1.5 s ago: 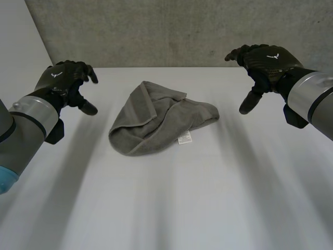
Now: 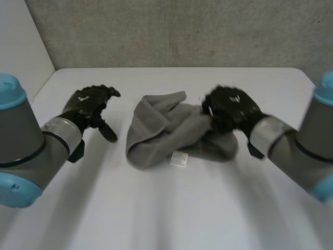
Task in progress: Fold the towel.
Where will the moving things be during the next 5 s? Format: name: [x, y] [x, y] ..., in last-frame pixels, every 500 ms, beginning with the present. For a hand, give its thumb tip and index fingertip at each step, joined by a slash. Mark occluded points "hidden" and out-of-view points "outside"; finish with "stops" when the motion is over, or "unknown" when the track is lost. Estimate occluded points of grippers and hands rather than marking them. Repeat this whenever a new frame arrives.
gray towel: [176, 133] [185, 142] [186, 144] [191, 139] [196, 137] [190, 106] [184, 75] [178, 44] [177, 77] [177, 111] [176, 131]
left robot hand: [113, 140]/[119, 95] [138, 175]/[153, 132] [148, 185]/[166, 145] [138, 175]/[161, 137] [142, 174]/[170, 142] outside outside outside outside [89, 137]/[95, 117] [81, 132]/[86, 113]
right robot hand: [215, 127]/[204, 110] [231, 152]/[204, 113] [215, 163]/[198, 146] [251, 151]/[233, 143] [259, 146]/[242, 137] outside outside outside outside [261, 139]/[257, 131] [262, 160]/[253, 147]

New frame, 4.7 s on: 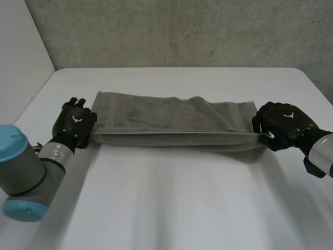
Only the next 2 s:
gray towel: [176, 124] [175, 133] [175, 138] stops
left robot hand: [89, 137]/[95, 117] [76, 131]/[81, 112] [78, 133]/[83, 115] [81, 135]/[86, 117] [82, 136]/[87, 118]
right robot hand: [261, 139]/[257, 131] [264, 170]/[252, 158] [245, 167]/[219, 144] [239, 169]/[219, 152] [237, 175]/[229, 167]

